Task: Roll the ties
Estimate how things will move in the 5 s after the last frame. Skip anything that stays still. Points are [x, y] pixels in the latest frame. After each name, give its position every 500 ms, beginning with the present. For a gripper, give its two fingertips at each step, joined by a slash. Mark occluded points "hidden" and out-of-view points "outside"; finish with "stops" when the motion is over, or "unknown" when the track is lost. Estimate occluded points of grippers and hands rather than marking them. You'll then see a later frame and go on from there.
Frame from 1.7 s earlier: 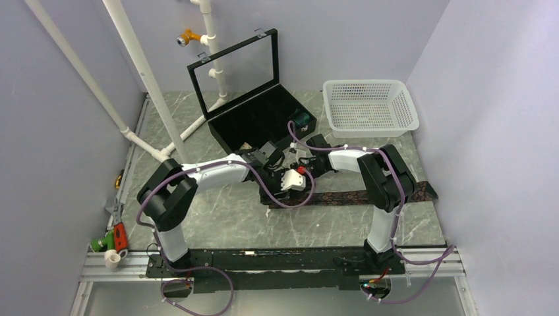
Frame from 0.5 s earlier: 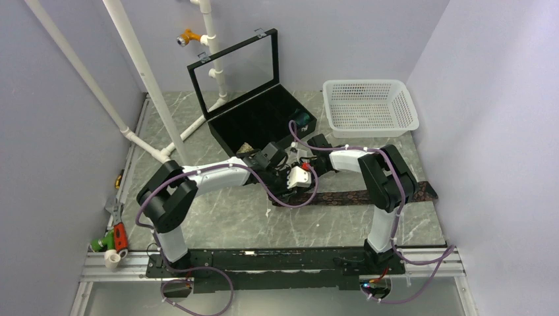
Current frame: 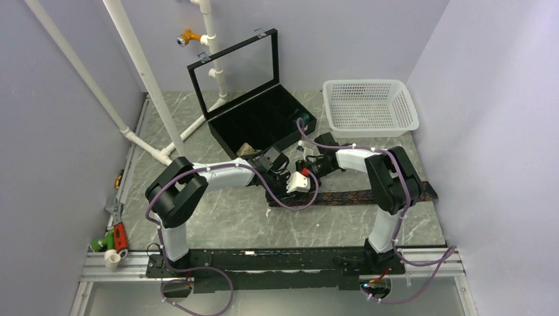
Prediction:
robot's left gripper: [284, 198]/[284, 205] [284, 199]/[283, 207] [284, 199]/[284, 207] [283, 194]/[284, 209] [276, 188]/[276, 209] [282, 192]/[281, 205] [279, 196]/[278, 210] [276, 193]/[276, 206] [293, 193]/[294, 200] stops
robot's right gripper: [291, 194]/[295, 195] [289, 191]/[294, 192] [296, 193]/[303, 196] [295, 196]/[295, 196] [298, 198]/[298, 198] [294, 191]/[294, 191] [295, 192]/[295, 192] [298, 198]/[298, 198] [298, 198]/[298, 198] [297, 201]/[297, 201] [301, 195]/[307, 197]

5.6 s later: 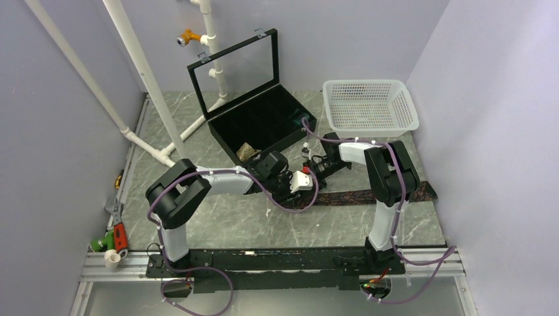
robot's left gripper: [292, 196]/[293, 205] [290, 186]/[292, 209] [295, 192]/[296, 213] [296, 200]/[296, 204] [291, 193]/[292, 211] [289, 193]/[291, 209] [307, 195]/[308, 204] [308, 195]/[308, 205] [303, 199]/[304, 208] stops
robot's right gripper: [298, 196]/[298, 196] [298, 195]/[298, 195] [298, 193]/[298, 193] [302, 197]/[303, 197] [308, 201]/[308, 201] [306, 202]/[306, 202] [305, 202]/[305, 202] [305, 202]/[305, 202] [305, 203]/[305, 203] [307, 193]/[313, 196] [305, 201]/[305, 201]

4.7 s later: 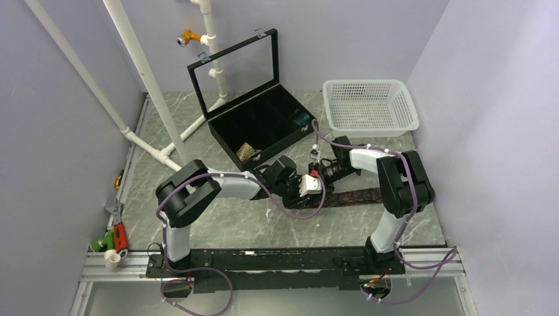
dark patterned tie: [365, 196] [364, 196] [362, 195] [353, 193] [348, 191] stops
robot's left gripper: [303, 199]/[304, 207] [297, 192]/[299, 212] [306, 195]/[307, 206] [286, 193]/[287, 204] [291, 189]/[293, 202] [289, 193]/[290, 201] [268, 183]/[273, 204] [277, 182]/[282, 205] [283, 192]/[284, 206] [299, 191]/[299, 200] [299, 192]/[299, 201]
robot's right gripper: [302, 197]/[308, 200] [307, 202]/[308, 202] [307, 200]/[308, 200] [291, 196]/[291, 196] [291, 196]/[291, 196] [292, 194]/[292, 194] [296, 199]/[296, 199] stops

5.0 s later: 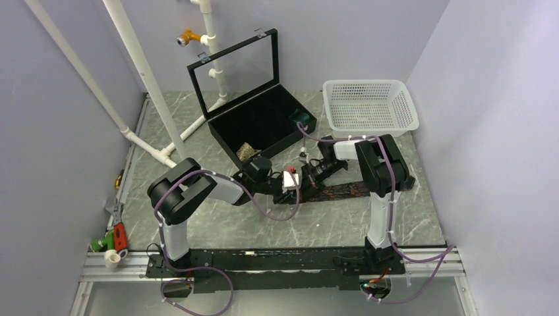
robot's left gripper: [299, 193]/[299, 199] [298, 194]/[298, 198] [298, 193]/[298, 199] [287, 191]/[288, 211] [292, 185]/[295, 207] [295, 195]/[295, 200] [294, 187]/[295, 208] [299, 186]/[301, 205] [298, 192]/[298, 202] [294, 190]/[295, 207] [290, 187]/[293, 209]
robot's right gripper: [298, 200]/[298, 200] [304, 193]/[308, 194] [297, 191]/[301, 192] [300, 194]/[300, 194] [299, 194]/[300, 194] [297, 191]/[297, 191] [297, 190]/[298, 190] [296, 189]/[297, 189] [294, 190]/[294, 190] [300, 192]/[301, 192] [301, 193]/[301, 193]

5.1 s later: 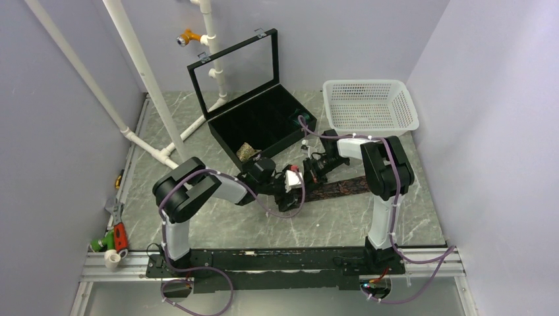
robot's left gripper: [298, 186]/[300, 206] [297, 190]/[297, 197] [285, 188]/[287, 206] [287, 187]/[289, 199] [299, 184]/[301, 195] [298, 189]/[299, 197] [297, 189]/[298, 197] [293, 183]/[294, 202] [297, 180]/[299, 202] [304, 191]/[303, 198] [286, 187]/[287, 205]

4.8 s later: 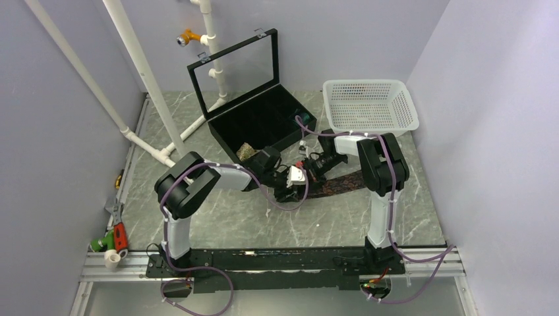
robot's left gripper: [298, 188]/[298, 201] [290, 184]/[291, 202] [301, 187]/[302, 196] [303, 187]/[304, 195] [302, 186]/[302, 194] [301, 186]/[301, 194] [301, 186]/[302, 194] [301, 186]/[302, 194] [301, 186]/[301, 194] [297, 184]/[298, 194] [285, 181]/[288, 202]
robot's right gripper: [301, 193]/[301, 194] [300, 194]/[301, 194] [300, 194]/[301, 194] [304, 191]/[306, 191] [355, 170]/[356, 170] [368, 183]/[368, 183] [374, 184]/[375, 183] [343, 163]/[351, 164] [298, 183]/[304, 185] [298, 186]/[298, 186] [302, 187]/[303, 187]

